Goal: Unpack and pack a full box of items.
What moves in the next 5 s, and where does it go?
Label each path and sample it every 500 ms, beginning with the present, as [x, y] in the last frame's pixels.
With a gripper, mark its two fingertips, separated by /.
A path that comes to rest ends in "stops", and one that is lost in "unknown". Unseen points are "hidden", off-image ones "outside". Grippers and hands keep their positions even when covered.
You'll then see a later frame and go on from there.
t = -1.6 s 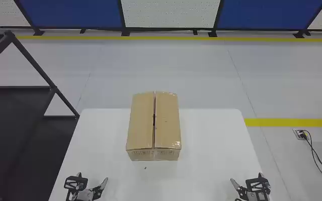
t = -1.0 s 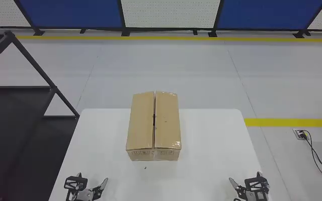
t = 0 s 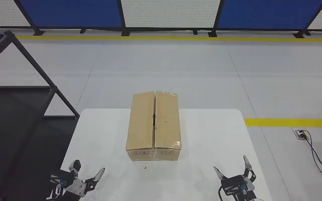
brown cardboard box: [154, 127] [154, 127] [154, 127] [154, 127] [154, 127] [154, 127] [154, 127] [154, 127] [153, 128] [152, 133] [151, 137]
robot's left gripper: [75, 161]/[105, 170] [84, 154]/[114, 164] [84, 155]/[114, 164] [81, 149]/[110, 153] [76, 152]/[104, 151] stops
robot's right gripper: [212, 168]/[247, 155] [181, 172]/[208, 150] [166, 171]/[188, 146] [157, 161]/[181, 138] [155, 154]/[176, 133] [157, 151]/[177, 131] [157, 148]/[175, 130] [163, 138]/[164, 137] [164, 139]/[165, 139] [171, 140]/[171, 140] [175, 142]/[175, 142]

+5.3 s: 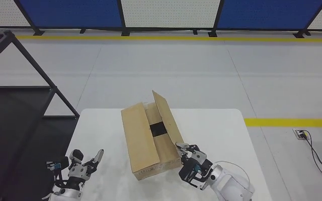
brown cardboard box: [151, 138] [151, 142] [151, 145] [151, 147] [152, 151] [152, 157] [152, 161] [152, 157] [154, 151] [157, 148] [158, 148]
robot's left gripper: [76, 151]/[104, 151] [76, 151]/[104, 151] [76, 152]/[104, 151] [76, 151]/[104, 151] [74, 152]/[103, 154] [79, 153]/[108, 160] [79, 153]/[108, 160] [79, 153]/[108, 160] [79, 153]/[108, 160] [79, 153]/[108, 160] [84, 153]/[111, 162]
robot's right gripper: [174, 144]/[174, 143] [177, 145]/[177, 145] [182, 147]/[183, 147] [182, 148]/[182, 148] [186, 157]/[186, 157] [188, 154]/[188, 153] [189, 152]/[189, 151] [185, 141]/[186, 140] [184, 127]/[184, 126] [188, 120]/[188, 119] [190, 135]/[199, 104]

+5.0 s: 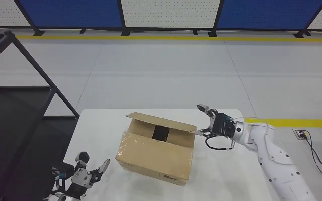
brown cardboard box: [158, 148] [158, 148] [159, 149] [164, 149] [168, 149] stops
robot's left gripper: [82, 153]/[110, 161] [101, 153]/[127, 169] [113, 156]/[136, 177] [122, 161]/[144, 185] [128, 165]/[150, 192] [119, 163]/[143, 188] [75, 156]/[109, 163] [88, 151]/[122, 157] [94, 152]/[126, 160] [105, 148]/[134, 157] [109, 142]/[137, 152]
robot's right gripper: [189, 134]/[198, 104] [202, 145]/[216, 107] [209, 152]/[225, 113] [210, 155]/[225, 116] [209, 156]/[224, 117] [208, 158]/[223, 119] [205, 158]/[218, 118] [207, 160]/[221, 120] stops

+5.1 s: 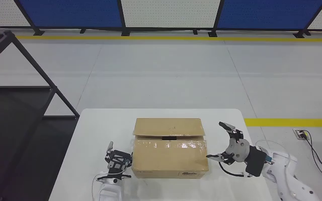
robot's left gripper: [108, 142]/[136, 151] [90, 143]/[122, 145] [93, 137]/[124, 140] [108, 136]/[135, 143] [104, 138]/[133, 142] [90, 142]/[121, 139] [81, 141]/[113, 134] [73, 144]/[106, 133] [65, 153]/[98, 139] [60, 161]/[93, 146] [62, 163]/[94, 150]

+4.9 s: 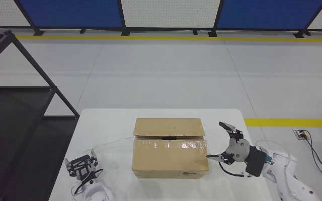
robot's left gripper: [61, 163]/[94, 149] [59, 170]/[92, 156] [48, 180]/[82, 163] [40, 180]/[78, 161] [40, 168]/[87, 168] [47, 167]/[93, 171] [78, 151]/[108, 179] [84, 150]/[108, 182] [92, 147]/[114, 180] [98, 146]/[117, 178] [101, 148]/[117, 176]
robot's right gripper: [207, 160]/[222, 120] [207, 160]/[221, 120] [207, 160]/[221, 120] [207, 160]/[221, 120] [208, 168]/[219, 125] [210, 168]/[220, 125] [221, 144]/[219, 114] [221, 142]/[219, 114] [210, 150]/[208, 127] [218, 140]/[215, 129] [218, 140]/[213, 136]

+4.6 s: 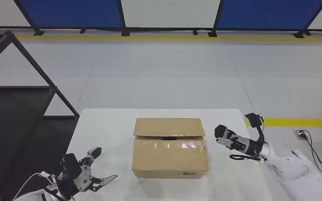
brown cardboard box: [170, 149] [170, 149] [170, 149] [170, 152] [170, 157] [170, 158] [169, 157] [169, 156] [166, 156] stops
robot's left gripper: [98, 146]/[117, 178] [103, 148]/[117, 177] [105, 149]/[117, 177] [105, 149]/[117, 177] [108, 149]/[120, 177] [109, 148]/[122, 176] [109, 148]/[122, 176] [109, 148]/[122, 176] [109, 148]/[122, 176] [110, 149]/[123, 178] [111, 152]/[122, 184]
robot's right gripper: [218, 140]/[215, 129] [218, 140]/[212, 138] [211, 143]/[205, 142] [207, 162]/[197, 154] outside/[196, 179] outside/[202, 190] outside/[202, 185] [205, 200]/[201, 185] outside/[198, 189] [220, 178]/[205, 156] [223, 166]/[206, 149]

